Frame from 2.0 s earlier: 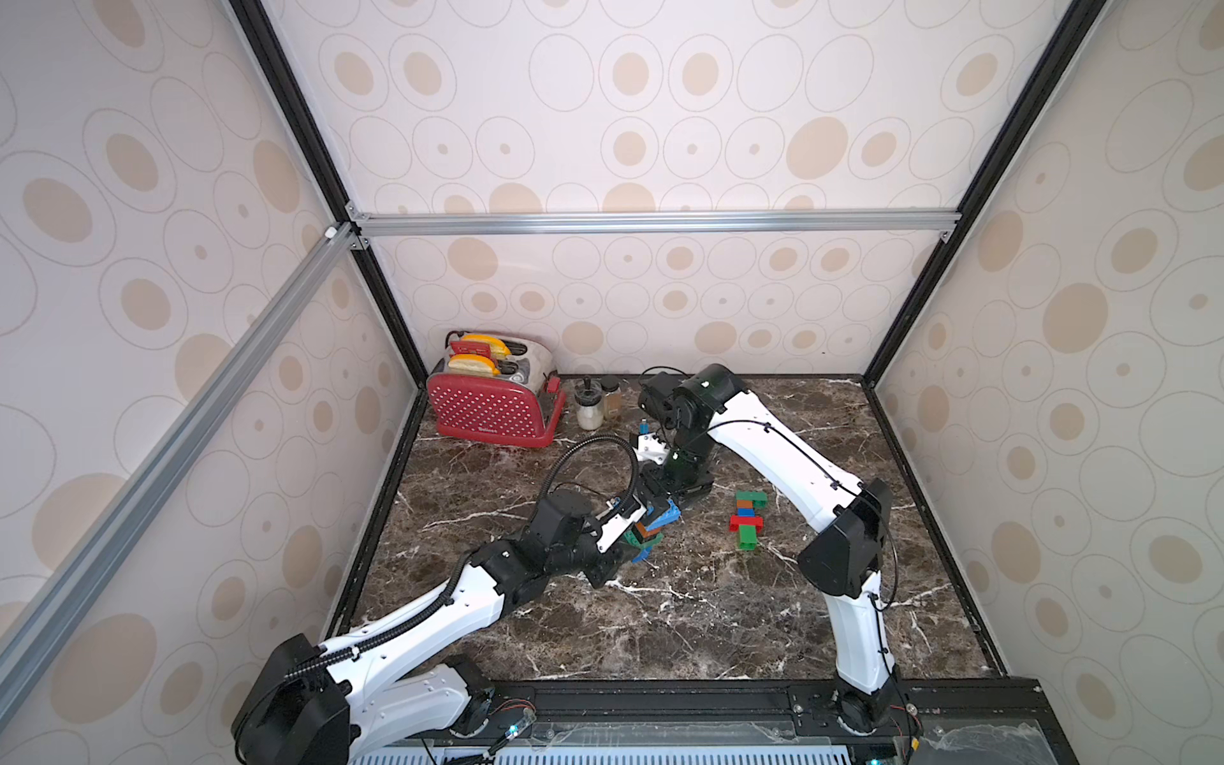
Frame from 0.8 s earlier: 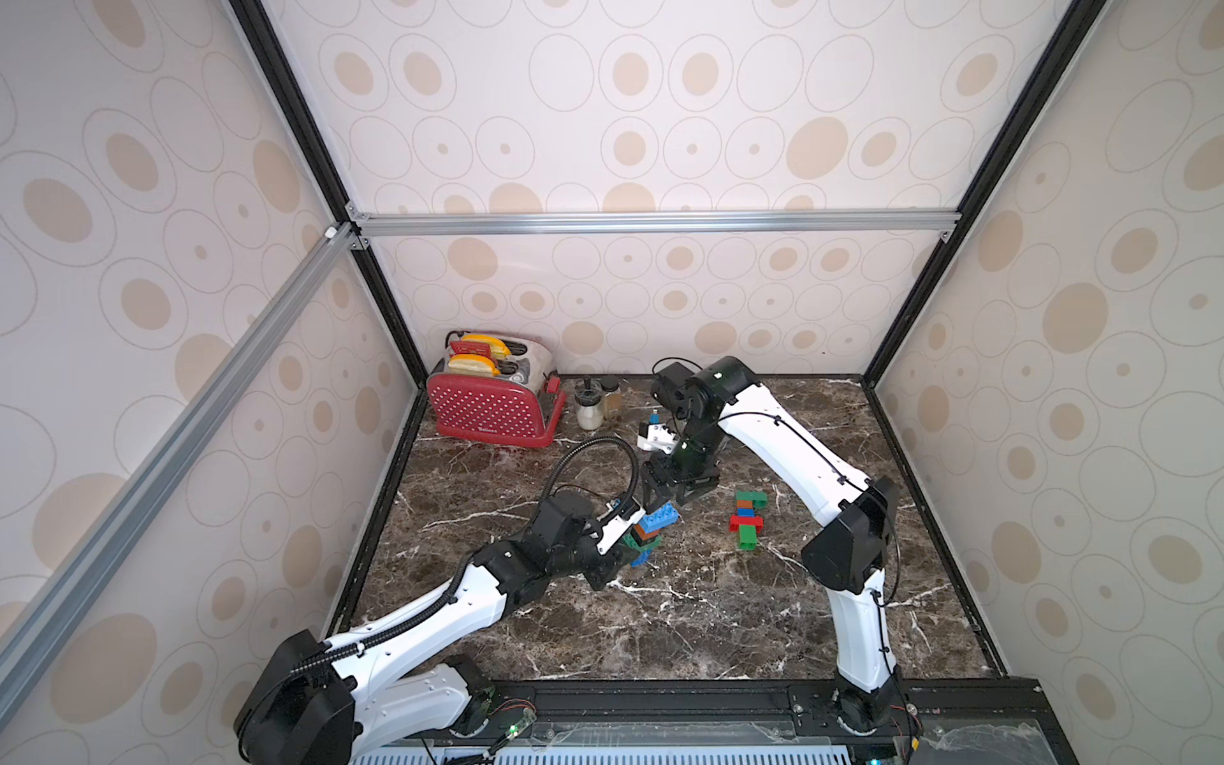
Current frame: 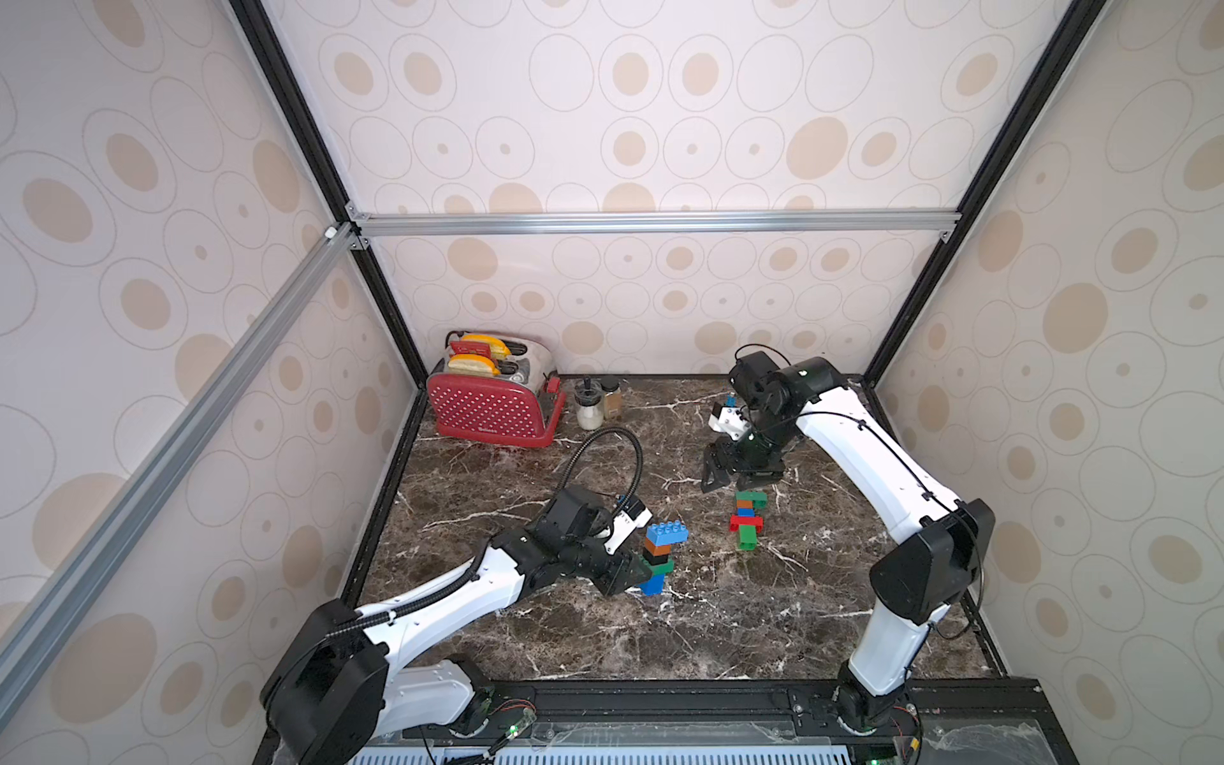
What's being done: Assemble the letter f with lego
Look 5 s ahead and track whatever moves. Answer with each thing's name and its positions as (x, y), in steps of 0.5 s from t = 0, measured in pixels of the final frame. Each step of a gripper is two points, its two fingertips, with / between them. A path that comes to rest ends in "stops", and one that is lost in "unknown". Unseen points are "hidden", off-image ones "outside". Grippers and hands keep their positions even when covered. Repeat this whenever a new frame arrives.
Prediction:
lego stack with blue ends: (660, 558) (660, 560) (649, 545) (640, 511) (635, 511) (630, 530) stops
robot's left gripper: (639, 564)/(649, 573) (645, 544)/(655, 545) (647, 534)/(657, 532) (623, 494)/(632, 489) (611, 500)/(620, 492) (598, 520)/(608, 509) (597, 523)/(613, 514) (608, 549)/(626, 542) (617, 558)/(634, 553) (600, 561)/(625, 554) (493, 503)/(539, 486)
robot's right gripper: (704, 487)/(738, 489) (715, 510)/(750, 512) (720, 519)/(755, 520) (712, 539)/(746, 540) (688, 543)/(720, 544) (667, 538)/(698, 540) (664, 540)/(695, 540) (662, 532)/(693, 532) (656, 525)/(686, 524) (667, 526)/(699, 523) (759, 477)/(810, 477)

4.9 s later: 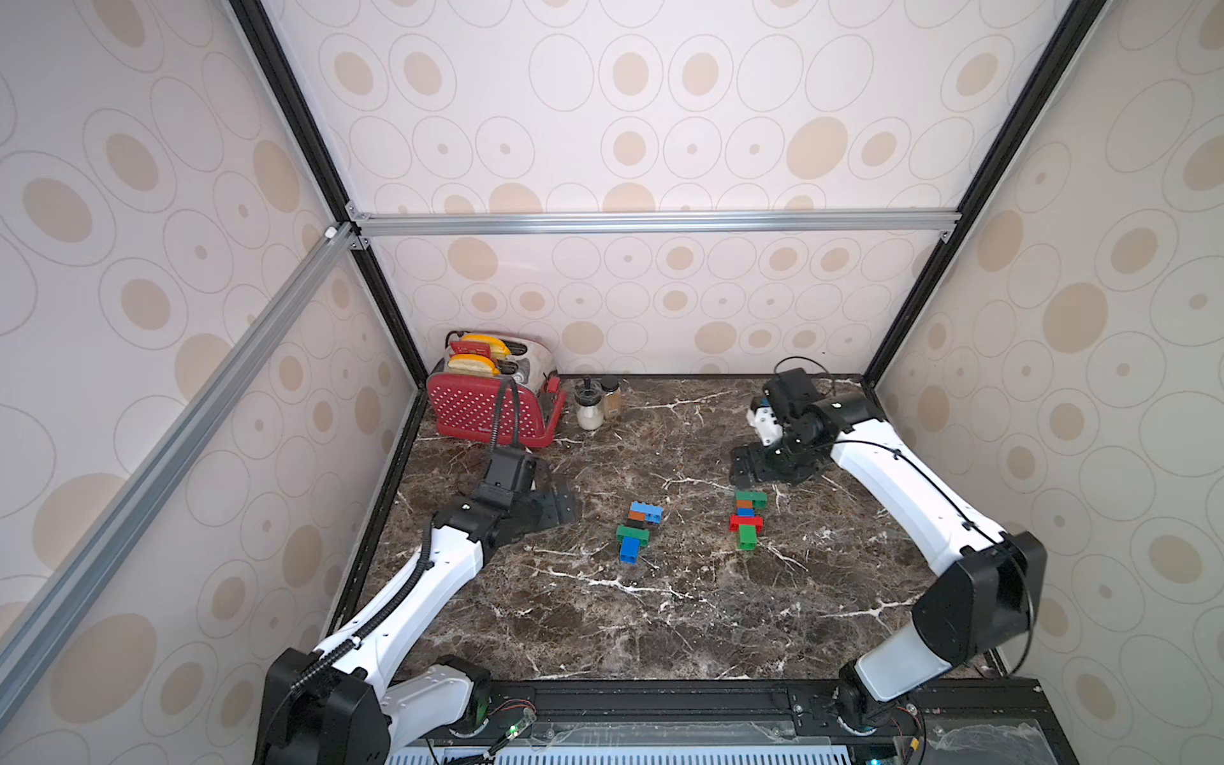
robot's left gripper: (527, 515)/(571, 501) (420, 514)/(465, 492) (449, 488)/(495, 478) (449, 483)/(495, 474) (447, 484)/(494, 475) (445, 487)/(492, 477) (446, 487)/(492, 477) (446, 487)/(492, 477) (446, 487)/(492, 477) (443, 495)/(489, 483) (447, 483)/(494, 473)
robot's right gripper: (731, 479)/(778, 477) (796, 490)/(846, 486) (811, 494)/(858, 497) (808, 482)/(855, 484) stops

